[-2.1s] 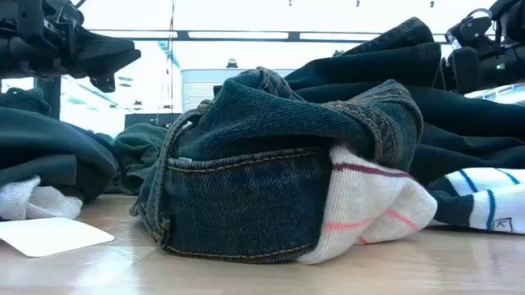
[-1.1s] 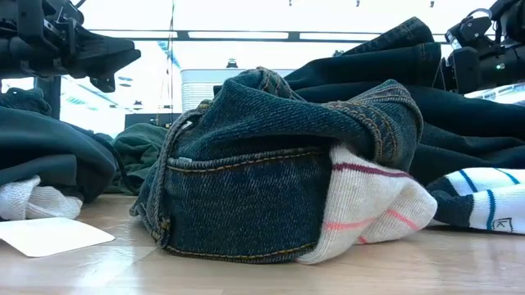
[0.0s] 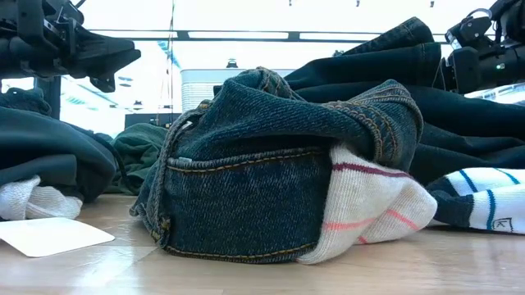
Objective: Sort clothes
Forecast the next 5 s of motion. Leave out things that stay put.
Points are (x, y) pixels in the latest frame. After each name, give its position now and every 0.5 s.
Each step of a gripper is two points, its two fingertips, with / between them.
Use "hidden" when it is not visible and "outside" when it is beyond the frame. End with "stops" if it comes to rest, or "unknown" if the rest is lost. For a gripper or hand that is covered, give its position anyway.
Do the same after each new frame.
robot's left gripper: (139, 53)/(133, 45) (139, 53)/(133, 45) (139, 53)/(132, 45) (139, 53)/(133, 45) (139, 53)/(133, 45) (139, 53)/(133, 45) (139, 50)/(132, 42) (137, 40)/(130, 31) (134, 42)/(125, 29) (125, 52)/(118, 38) outside

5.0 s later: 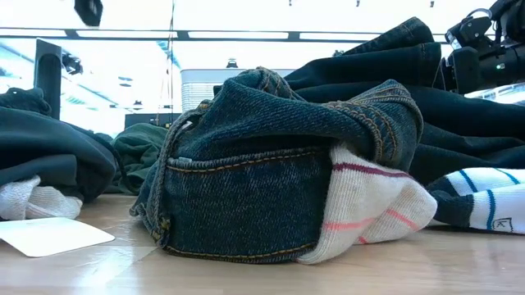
robot's left gripper: outside outside (99, 44)/(104, 37) (103, 80)/(108, 77) (129, 93)/(134, 91) (130, 93)/(137, 92) (116, 97)/(128, 95) (128, 107)/(142, 103) (133, 136)/(145, 135) (101, 175)/(109, 174) (106, 158)/(107, 158)

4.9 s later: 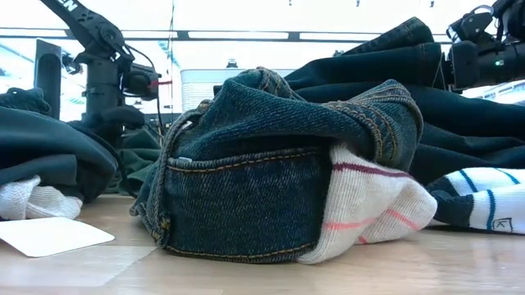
green garment: (139, 161) (128, 148) (121, 122) (113, 88) (132, 54) (174, 11) (221, 7) (220, 43) (226, 72) hidden hidden
robot's left gripper: (106, 163)/(106, 163) (115, 104)/(116, 104) (112, 50)/(112, 50) (108, 16)/(109, 16) outside outside outside outside (233, 40)/(233, 39) (252, 91)/(254, 88) (255, 104)/(259, 100)

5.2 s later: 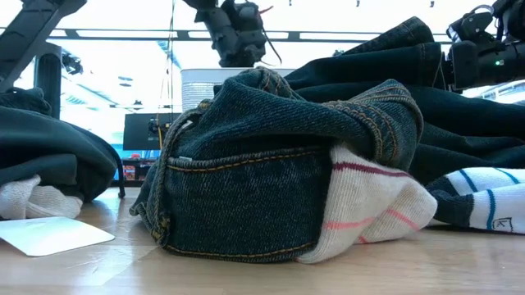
dark gray drawstring shorts: (46, 151) (46, 151) (46, 151) (46, 151) (46, 151) (46, 151) (46, 151) (46, 151) (46, 151) (46, 138) (46, 117)
robot's left gripper: (247, 94)/(251, 90) (216, 27)/(218, 22) outside (98, 9)/(100, 4) (83, 61)/(88, 55) (78, 59)/(83, 47) (59, 49)/(59, 38) (42, 49)/(43, 37) (24, 81)/(23, 74) (5, 115)/(1, 112) (15, 76)/(15, 76)

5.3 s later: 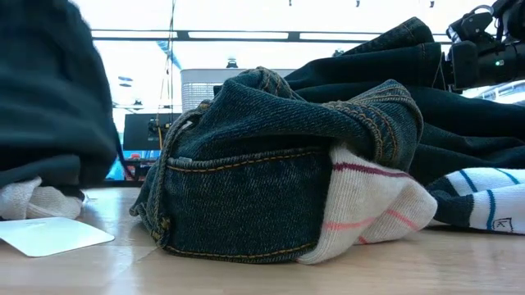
dark gray drawstring shorts: (46, 105) (69, 85) (97, 80) (133, 64) (182, 25) (207, 18) (277, 18) (269, 49) (277, 74) hidden hidden
white sock with pink stripe: (34, 202) (46, 200) (62, 199) (75, 199) stops
white card: (48, 235) (41, 235) (31, 234) (22, 234) stops
robot's left gripper: outside outside outside outside outside outside outside outside (277, 8)/(277, 8) (266, 90)/(266, 90) (257, 122)/(260, 121)

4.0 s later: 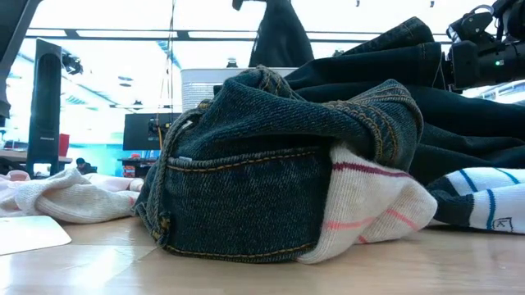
robot's left gripper: (277, 8)/(277, 8) (266, 90)/(266, 90) (257, 122)/(260, 121) (252, 98)/(256, 95) (239, 76)/(244, 71) (239, 39)/(245, 32) outside outside outside outside outside
robot's right gripper: (394, 82)/(395, 85) (394, 82)/(395, 85) (394, 82)/(395, 85) (394, 82)/(395, 85) (394, 82)/(395, 85) (394, 82)/(395, 84) (393, 65)/(395, 71) (397, 27)/(398, 37) outside outside outside

